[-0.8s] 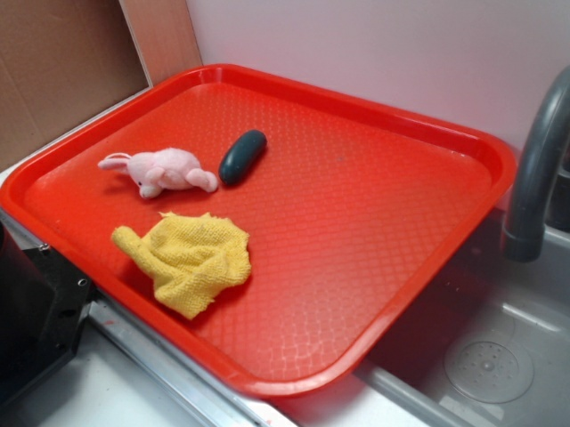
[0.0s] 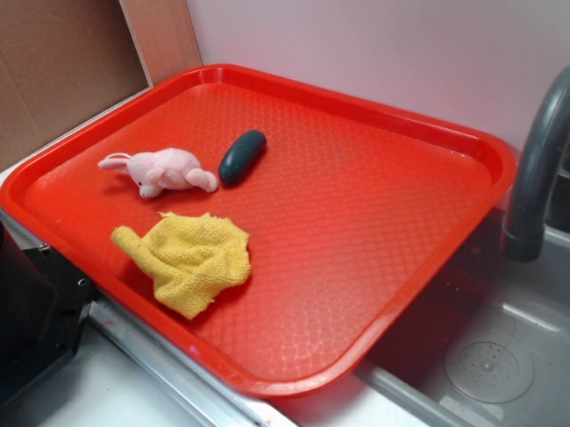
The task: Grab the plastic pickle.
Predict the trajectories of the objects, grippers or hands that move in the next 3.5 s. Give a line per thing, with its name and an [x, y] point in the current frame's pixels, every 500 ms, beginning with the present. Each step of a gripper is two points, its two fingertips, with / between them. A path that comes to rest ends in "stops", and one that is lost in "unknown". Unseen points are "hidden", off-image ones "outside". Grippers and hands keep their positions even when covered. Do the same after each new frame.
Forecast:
dark green plastic pickle: [242, 157] [242, 157] [242, 157] [243, 158] [245, 159] [245, 161] [208, 90] [132, 15]
robot's right gripper: outside outside [161, 57]/[223, 28] [218, 122]/[277, 102] [237, 156]/[295, 146] [246, 158]/[283, 152] [218, 97]/[258, 92] [172, 8]/[212, 1]

